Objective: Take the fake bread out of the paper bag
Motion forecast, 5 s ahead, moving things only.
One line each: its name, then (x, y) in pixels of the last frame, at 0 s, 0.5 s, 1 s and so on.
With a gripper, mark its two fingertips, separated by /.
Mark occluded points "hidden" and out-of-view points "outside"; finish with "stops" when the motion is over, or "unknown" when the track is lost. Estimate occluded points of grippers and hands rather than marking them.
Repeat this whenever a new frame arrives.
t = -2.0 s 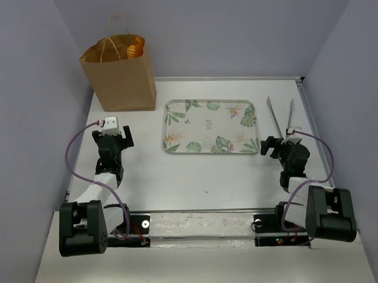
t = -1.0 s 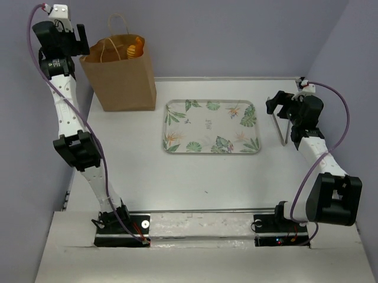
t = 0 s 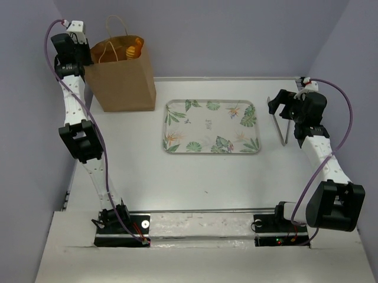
brown paper bag: (121, 75) (126, 87) (125, 94) (124, 96) (124, 96) (125, 96) (125, 98) (125, 101) (128, 103) (135, 105) (142, 107)
metal tongs: (282, 120) (282, 120) (282, 120) (282, 120) (282, 120) (282, 120) (282, 120) (282, 120) (270, 115) (240, 103) (209, 91)
long baguette: (138, 61) (128, 66) (124, 75) (123, 78) (123, 78) (124, 79) (125, 82) (125, 85) (128, 87) (137, 90) (145, 94)
ridged bread loaf: (132, 69) (120, 77) (117, 86) (116, 89) (116, 89) (117, 91) (117, 94) (117, 96) (119, 98) (126, 99) (133, 100)
small orange bread roll: hidden hidden (110, 102) (110, 102) (110, 102) hidden hidden hidden hidden hidden (128, 109)
robot's left gripper: (89, 54)/(89, 54) (101, 82)/(101, 82) (102, 99)/(111, 94) (59, 73)/(80, 65) (76, 77)/(95, 73) (90, 77)/(92, 77) (96, 84)/(96, 84) (95, 83)/(95, 83) (95, 82)/(95, 82) (109, 76)/(109, 76) (126, 84)/(126, 84)
robot's right gripper: (270, 102)/(288, 106) (272, 103)/(291, 108) (271, 102)/(289, 107) (269, 100)/(286, 104) (270, 101)/(289, 106) (275, 114)/(294, 119) (276, 130)/(295, 131) (275, 125)/(292, 127) (278, 125)/(288, 126) (271, 89)/(281, 89) (203, 88)/(211, 83)

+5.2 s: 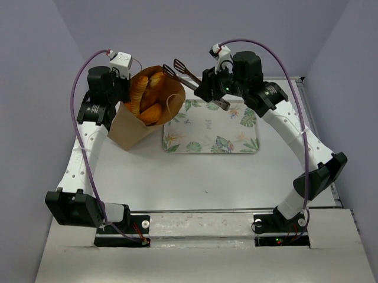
brown paper bag: (145, 108) (146, 108) (147, 108) (146, 106) (139, 105) (131, 106) stops
metal tongs: (195, 85) (192, 95) (184, 93) (179, 83) (188, 58) (215, 41) (222, 76) (219, 98) (230, 113) (241, 127) (244, 128)
long baguette: (149, 96) (151, 95) (152, 93) (151, 87) (154, 54) (185, 25) (204, 69) (195, 94) (203, 105) (210, 116) (209, 116)
ridged bread loaf: (136, 101) (138, 101) (139, 101) (137, 100) (129, 99) (122, 100) stops
short oval bread loaf: (148, 116) (151, 116) (151, 115) (151, 114) (144, 113) (136, 114) hidden hidden hidden hidden hidden
small orange bread roll: (128, 109) (129, 109) (130, 109) (129, 110) (124, 113) (120, 116) stops
robot's left gripper: (128, 85)/(128, 85) (131, 85)/(131, 85) (132, 86)/(132, 86) (129, 85)/(129, 85) (116, 88)/(116, 88) (101, 92)/(101, 92) (103, 91)/(103, 91) stops
robot's right gripper: (195, 92)/(203, 87) (189, 100)/(197, 97) (180, 96)/(187, 93) (178, 92)/(182, 91) (178, 59)/(182, 57) (227, 33)/(233, 33) (211, 93)/(215, 94) (217, 102)/(219, 105) (232, 114)/(235, 117) (237, 128)/(242, 135) (241, 129)/(246, 135)

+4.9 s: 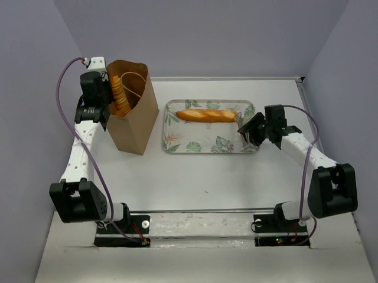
brown paper bag: (132, 106) (132, 106) (144, 106) (152, 110) (153, 109) (152, 108) (150, 108) (149, 107) (145, 105) (133, 101) (129, 101)
metal tongs: (243, 130) (247, 121) (215, 80) (183, 80) (189, 98) (182, 100) (174, 97) (167, 95) (166, 91) (181, 77) (224, 50)
ridged bread loaf: (122, 100) (123, 99) (135, 99) (143, 102) (144, 101) (144, 101) (143, 100) (141, 98) (139, 94) (147, 72) (191, 35)
short oval bread loaf: hidden hidden (151, 114) (154, 117) (154, 117) (153, 117) (152, 117) (151, 116) (147, 113) (138, 111) (131, 114)
small orange bread roll: (119, 116) (120, 115) (128, 113) (134, 112) (135, 112) (135, 112) (135, 112) (135, 112) (131, 111) (123, 110) (118, 110)
robot's left gripper: (105, 90)/(105, 90) (106, 90)/(106, 90) (118, 86)/(118, 86) (130, 85)/(130, 85) (132, 86)/(132, 86) (133, 86)/(133, 86) (134, 87)/(134, 87) (134, 88)/(134, 88) (134, 88)/(134, 88) (120, 86)/(120, 86) (111, 86)/(111, 86)
robot's right gripper: (239, 131)/(245, 138) (242, 122)/(247, 126) (221, 79)/(227, 78) (185, 87)/(189, 82) (189, 109)/(195, 104) (178, 107)/(186, 102) (171, 107)/(179, 101) (165, 99)/(172, 95) (167, 98)/(168, 98) (181, 72)/(184, 71) (226, 43)/(229, 41)

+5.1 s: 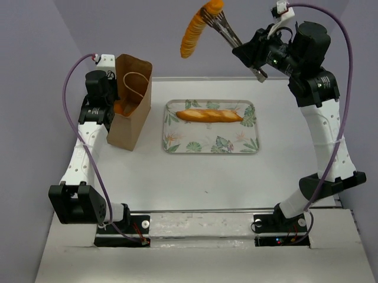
brown paper bag: (128, 101) (131, 101) (133, 101) (134, 101) (135, 101) (135, 101) (136, 101) (145, 105) (152, 110) (152, 114) (150, 118)
metal tongs: (233, 45) (256, 87) (266, 115) (240, 127) (206, 130) (200, 130) (203, 120) (210, 103) (202, 103) (193, 116) (192, 133)
ridged bread loaf: (199, 28) (225, 76) (242, 110) (230, 127) (210, 136) (203, 138) (199, 139) stops
short oval bread loaf: (130, 115) (133, 114) (135, 113) (136, 113) (136, 113) (136, 112) (138, 113) (143, 115) (145, 116) (145, 117) hidden
robot's left gripper: (109, 86)/(109, 86) (109, 84)/(109, 84) (110, 82)/(110, 82) (110, 81)/(110, 81) (110, 81)/(110, 81) (110, 81)/(110, 81) (112, 81)/(112, 81) (131, 88)/(131, 88) (142, 97)/(142, 97) (140, 103)/(140, 103) (146, 107)/(146, 107)
robot's right gripper: (233, 49)/(237, 47) (258, 90)/(263, 87) (271, 122)/(276, 119) (233, 129)/(236, 126) (206, 132)/(209, 129) (197, 134)/(202, 127) (199, 131)/(204, 123) (219, 96)/(228, 89) (196, 115)/(203, 108) (192, 112)/(199, 106) (192, 138)/(198, 132)

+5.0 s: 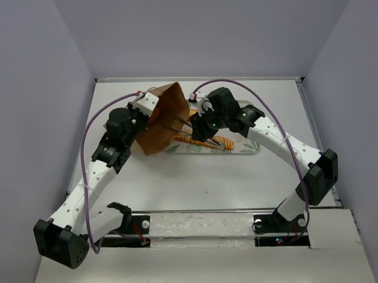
brown paper bag: (150, 118) (149, 120) (149, 121) (149, 121) (147, 121) (144, 121) (141, 121) (141, 120) (144, 117) (143, 113) (140, 110)
metal tongs: (192, 133) (179, 132) (173, 130) (172, 126) (171, 125) (170, 126) (166, 125) (172, 124) (183, 119) (190, 114) (198, 108)
short oval bread loaf: hidden hidden (149, 123) (149, 123) (147, 124) hidden hidden hidden (147, 118) (153, 112) (160, 103)
robot's left gripper: (146, 107)/(146, 107) (153, 114)/(153, 114) (155, 113)/(155, 113) (154, 115)/(154, 115) (155, 113)/(155, 113) (155, 116)/(155, 116) (153, 115)/(153, 115) (150, 111)/(150, 111) (147, 107)/(147, 107) (145, 106)/(145, 106) (143, 100)/(143, 100)
robot's right gripper: (192, 138)/(197, 132) (177, 139)/(184, 133) (175, 133)/(183, 127) (175, 136)/(182, 130) (174, 131)/(180, 124) (175, 136)/(181, 130) (172, 131)/(173, 131) (177, 129)/(177, 129) (186, 121)/(186, 121) (193, 113)/(193, 113) (197, 113)/(197, 113)

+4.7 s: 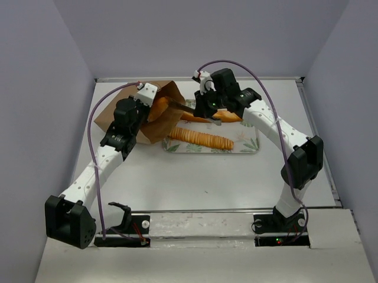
brown paper bag: (141, 111) (139, 108) (135, 107) (129, 106) (128, 106) (128, 106) (128, 106) (128, 106) (129, 107) (135, 108) (136, 109)
metal tongs: (193, 112) (203, 104) (217, 100) (228, 107) (238, 128) (248, 136) (252, 145) (256, 142) (263, 136) (214, 115) (186, 110)
short oval bread loaf: (156, 110) (163, 98) (177, 87) (190, 93) (207, 113) (221, 123) (225, 129) stops
robot's left gripper: (143, 102)/(143, 102) (141, 99)/(141, 99) (139, 98)/(139, 98) (132, 97)/(132, 97) (132, 98)/(132, 98) (133, 98)/(133, 98) (133, 98)/(133, 98) (134, 98)/(134, 98) (135, 98)/(135, 98) (139, 99)/(139, 99) (139, 101)/(139, 101)
robot's right gripper: (194, 114)/(195, 114) (203, 107)/(203, 107) (218, 104)/(218, 104) (229, 110)/(229, 110) (234, 135)/(235, 135) (248, 139)/(248, 139) (251, 148)/(251, 148) (256, 144)/(258, 146) (260, 138)/(263, 140) (215, 107)/(217, 107) (186, 109)/(188, 109)

